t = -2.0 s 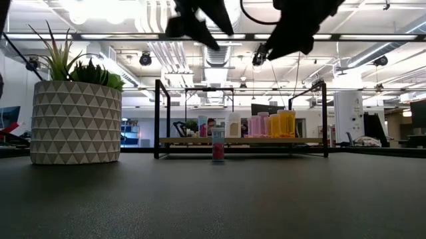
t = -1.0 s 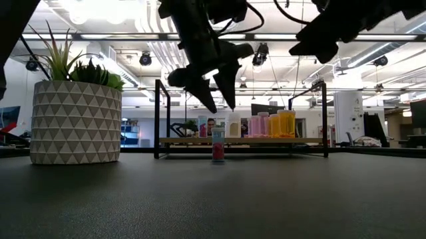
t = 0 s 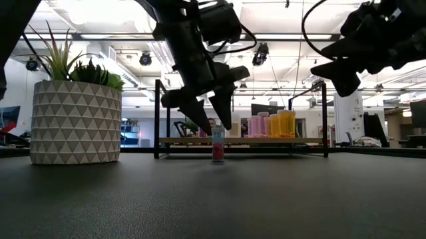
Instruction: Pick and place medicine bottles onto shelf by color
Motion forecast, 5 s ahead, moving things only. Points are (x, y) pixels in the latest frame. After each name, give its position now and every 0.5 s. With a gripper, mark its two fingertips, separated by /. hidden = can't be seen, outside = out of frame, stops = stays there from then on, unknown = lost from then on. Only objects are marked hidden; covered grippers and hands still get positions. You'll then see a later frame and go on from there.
blue medicine bottle with red pills: (218, 145) (218, 145) (218, 145) (213, 137) (207, 130) (202, 122) (204, 113) (204, 111) (201, 115) (199, 121) (197, 126)
left gripper: (210, 135)/(230, 130) (210, 135)/(227, 133) (210, 136)/(225, 135) (206, 129)/(220, 128) (202, 122)/(214, 121) (198, 116)/(209, 114) (200, 106)/(210, 104) (203, 104)/(207, 103) (202, 108)/(204, 107) (199, 114)/(201, 113) (197, 119)/(199, 118)
right gripper: (311, 70)/(321, 52) (317, 82)/(326, 64) (323, 94)/(331, 76) (323, 98)/(331, 80) (324, 101)/(332, 84) (324, 104)/(332, 88) stops

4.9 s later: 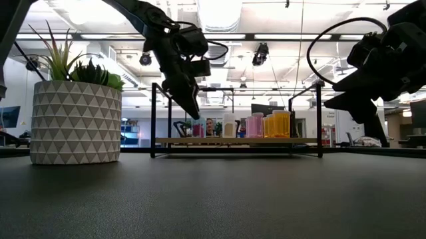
left gripper: (196, 119)/(199, 118) (197, 119)/(200, 118) (197, 120)/(199, 118) (197, 120)/(199, 118) (202, 118)/(200, 116) (203, 117)/(202, 115) (206, 106)/(207, 104) (188, 38)/(191, 33) (153, 9)/(153, 0) (137, 34)/(138, 23) (130, 50)/(129, 36)
right gripper: (324, 104)/(332, 88) (324, 104)/(332, 88) (324, 104)/(332, 88) (324, 104)/(332, 88) (324, 104)/(332, 88) (324, 104)/(332, 88) (324, 104)/(332, 88) (324, 104)/(332, 88) (324, 104)/(332, 88) (324, 103)/(332, 86) (324, 66)/(335, 44)

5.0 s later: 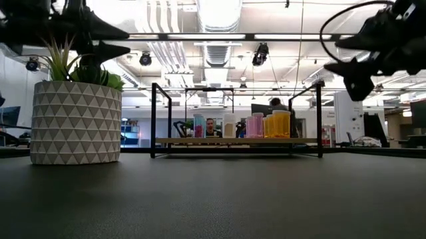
left gripper: (130, 50)/(129, 36) (123, 46)/(118, 30) (124, 49)/(120, 33) (126, 52)/(122, 36) (127, 54)/(123, 39) stops
right gripper: (324, 66)/(335, 44) (341, 15)/(347, 17) (342, 14)/(347, 15) stops

